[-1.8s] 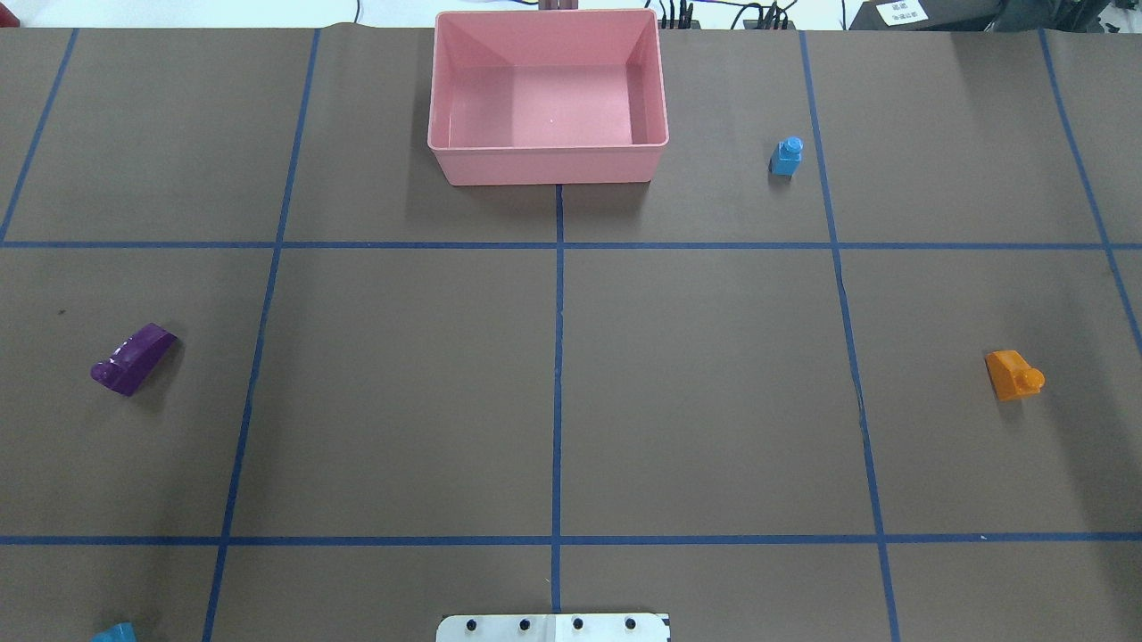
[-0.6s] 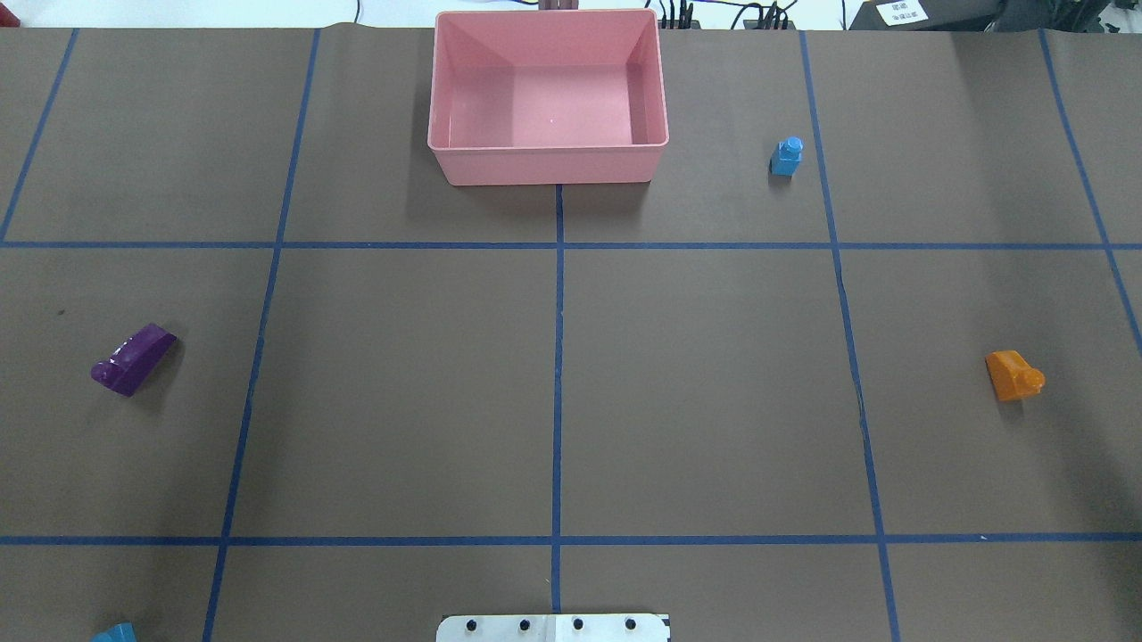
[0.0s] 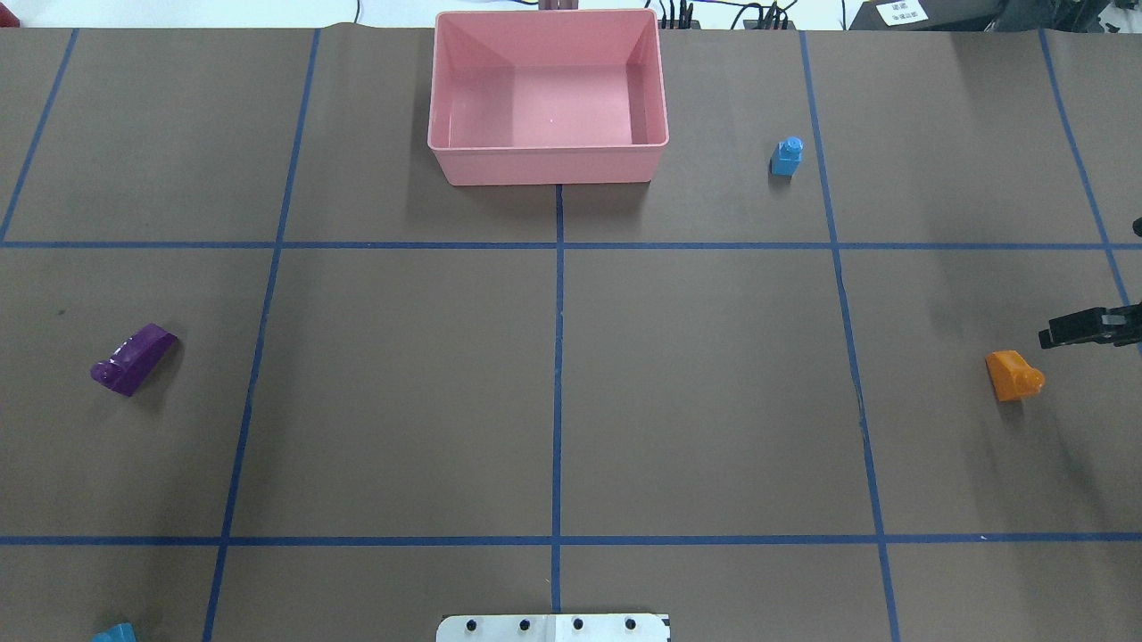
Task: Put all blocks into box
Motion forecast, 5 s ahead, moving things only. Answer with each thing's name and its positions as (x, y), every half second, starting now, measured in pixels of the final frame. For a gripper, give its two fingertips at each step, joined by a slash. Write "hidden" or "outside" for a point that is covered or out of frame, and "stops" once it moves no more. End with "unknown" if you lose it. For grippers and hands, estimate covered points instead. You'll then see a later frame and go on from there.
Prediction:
orange block: (1014, 374) (1014, 374) (1014, 374) (1011, 374) (991, 354) (923, 286) (818, 177) (717, 92) (638, 48) (616, 67) (578, 125)
robot's right gripper: (1043, 340)/(1110, 338) (997, 362)/(1062, 359) (992, 375)/(1050, 370) (1001, 376)/(1024, 375) (982, 361)/(1004, 359) (922, 294)/(945, 292) (806, 176)/(829, 176) (699, 73)/(723, 76) (626, 50)/(650, 53) (605, 72)/(633, 74) (588, 61)/(652, 67)

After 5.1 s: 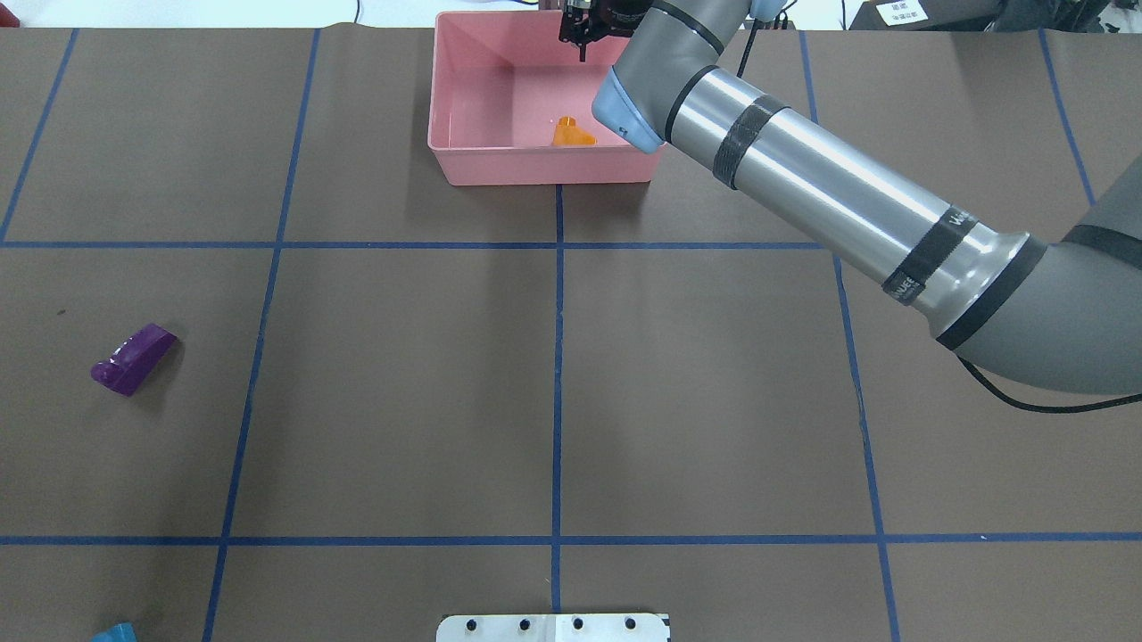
purple block: (134, 358) (134, 358) (134, 358) (134, 358) (134, 358) (134, 358) (143, 358) (199, 311) (267, 251) (318, 207) (432, 86)
robot's left gripper: outside outside outside (43, 288)/(91, 322) (94, 332)/(139, 370) (105, 360)/(147, 396) (124, 375)/(142, 389) (152, 354)/(173, 362) (242, 284)/(265, 287) (357, 183)/(381, 182) (421, 92)/(446, 88)
robot's right gripper: (589, 56)/(654, 62) (627, 25)/(697, 37) (793, 86)/(867, 90) (1021, 185)/(1101, 174) outside outside outside outside (1115, 271)/outside (1077, 231)/outside (1049, 209)/(1120, 201)

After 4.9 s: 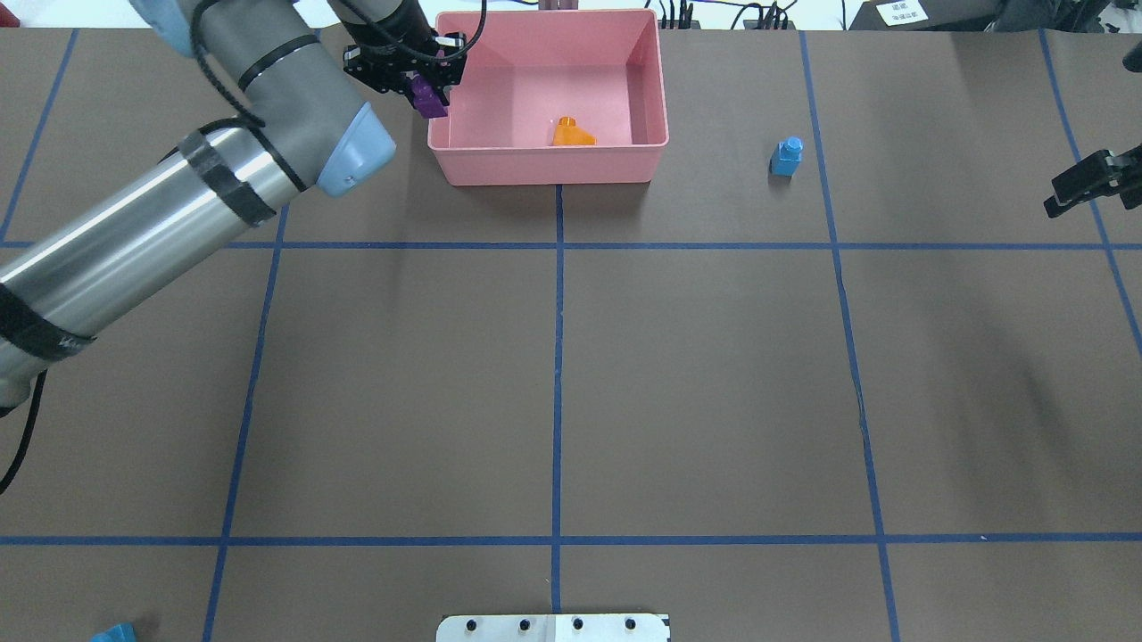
purple block: (426, 89) (464, 65) (486, 101) (496, 125) stops
small blue block: (787, 157) (787, 157) (787, 157) (787, 157) (787, 157) (787, 157) (787, 157) (787, 157) (787, 157) (780, 149) (761, 114)
robot's left gripper: (416, 101)/(441, 98) (454, 69)/(478, 66) (465, 83)/(490, 82) (455, 81)/(519, 82) (425, 88)/(490, 94) (291, 119)/(353, 137) (237, 134)/(298, 157) stops
robot's right gripper: (1052, 211)/(1123, 202) (1041, 208)/(1111, 199) (1037, 210)/(1106, 200) (1027, 207)/(1096, 197) (957, 180)/(1024, 172) (849, 149)/(912, 144) (772, 134)/(831, 137) (757, 145)/(805, 147) (771, 155)/(800, 156) (773, 155)/(795, 156) (769, 134)/(791, 135)

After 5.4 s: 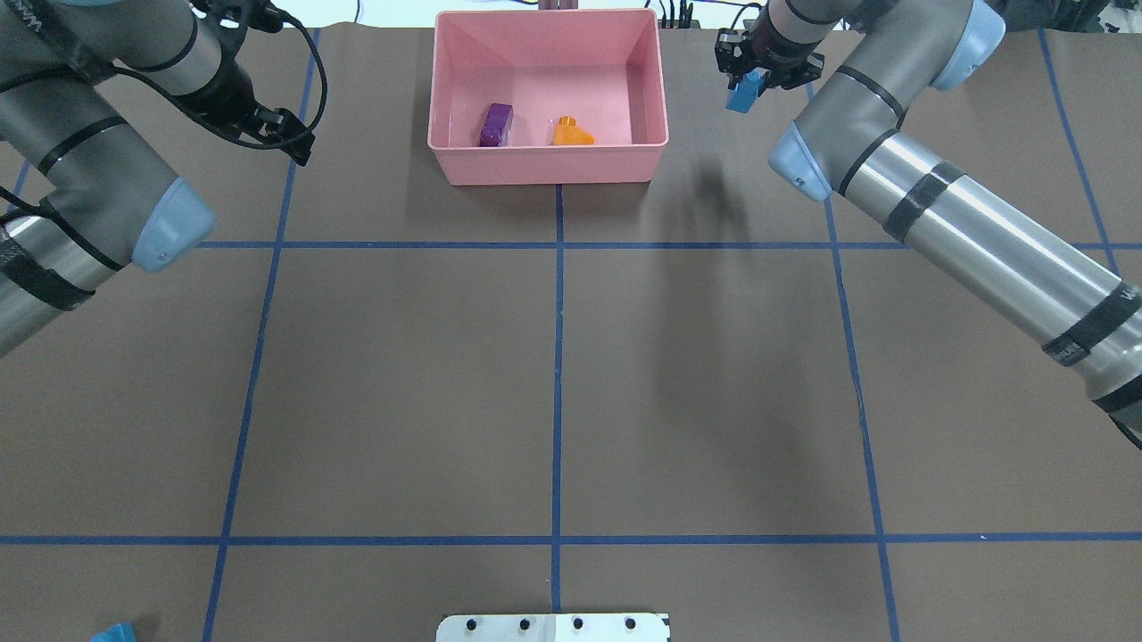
small blue block: (748, 89) (662, 28) (620, 67) (612, 114) stops
robot's left gripper: (241, 138)/(303, 159) (241, 138)/(304, 158) (241, 138)/(304, 157) (223, 151)/(289, 166) (129, 235)/(201, 241) (113, 385)/(189, 382) (110, 548)/(190, 542) outside outside outside outside
robot's right gripper: (734, 84)/(757, 90) (650, 9)/(673, 22) (603, 24)/(638, 42) (633, 32)/(697, 50) (741, 55)/(812, 68) (888, 128)/(965, 133) (933, 164)/(1011, 166) (935, 163)/(1013, 165) (933, 160)/(1012, 162) stops

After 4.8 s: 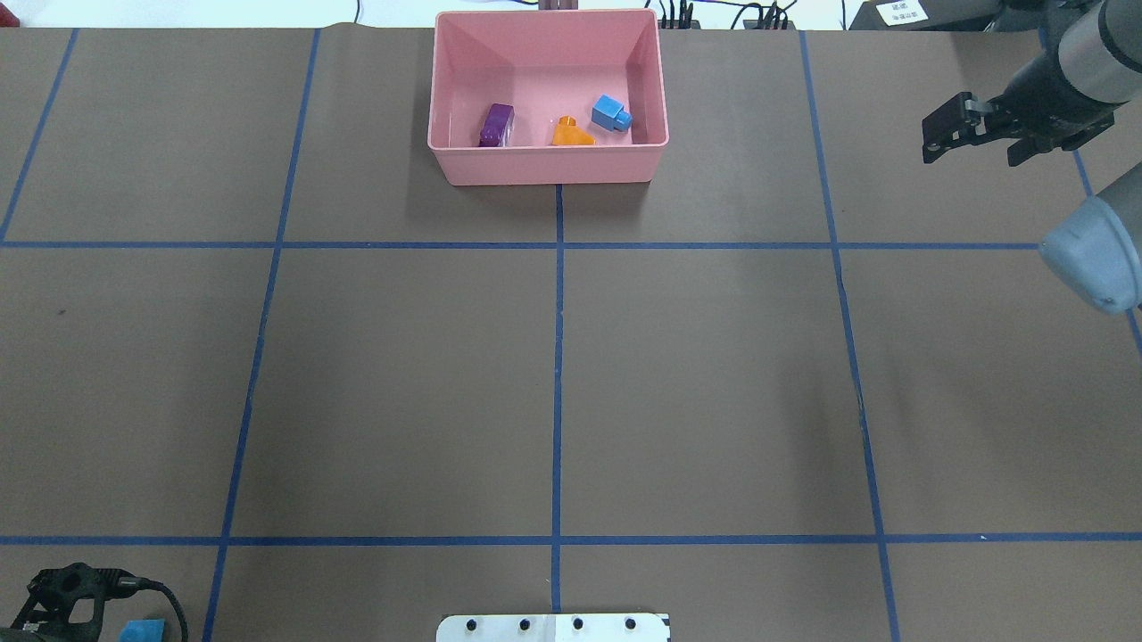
purple block: (496, 125) (496, 125) (496, 125) (496, 125) (496, 125) (496, 125) hidden hidden hidden hidden (460, 125)
long blue block: (141, 637) (135, 632) (179, 587) (264, 407) (362, 237) (455, 115) (509, 74) (517, 80) (532, 97) (553, 117) (553, 118)
robot's left gripper: outside outside (178, 596)/(207, 592) (261, 418)/(288, 415) (350, 229)/(378, 224) (441, 100)/(468, 94) (491, 59)/(516, 54) (495, 75)/(519, 71) (482, 82)/(545, 72) (449, 84)/(516, 84) (312, 72)/(381, 88)
robot's right gripper: (928, 157)/(1007, 159) (927, 155)/(1006, 157) (931, 159)/(1010, 161) (932, 161)/(1011, 163) (933, 163)/(1012, 166) (934, 164)/(1012, 166) (933, 165)/(1012, 167) (933, 165)/(1012, 168) (934, 166)/(1012, 168) (949, 183)/(1027, 183) (1007, 246)/(1080, 240)

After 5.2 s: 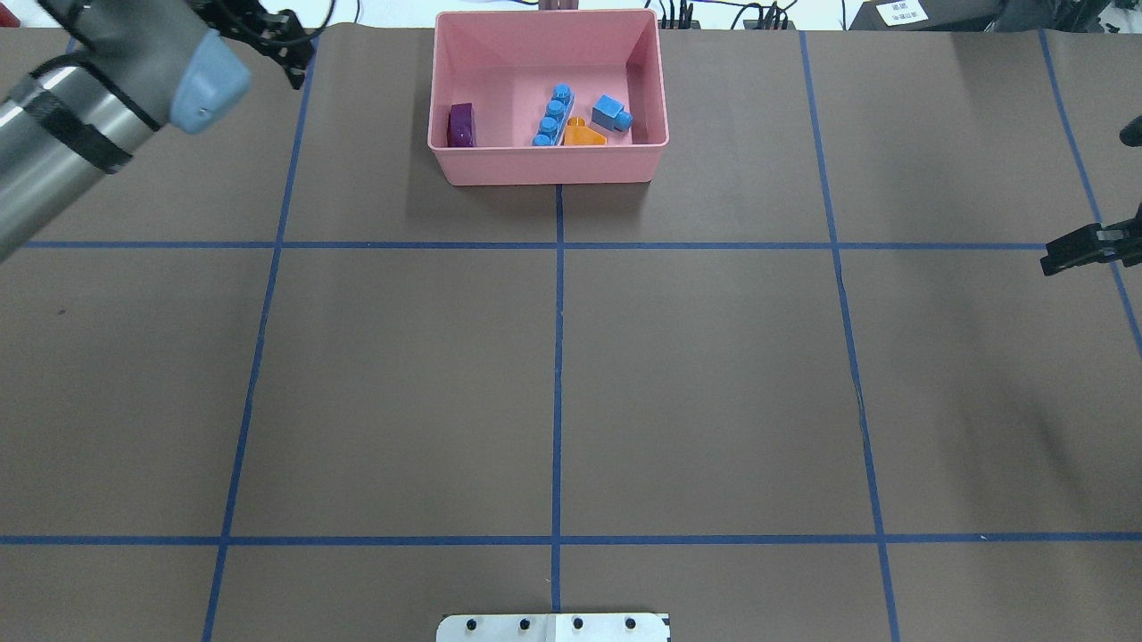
robot's left gripper: (221, 68)/(288, 86) outside/(58, 105) outside outside outside outside outside stops
robot's right gripper: (1052, 268)/(1125, 260) outside outside outside outside outside outside outside outside outside outside

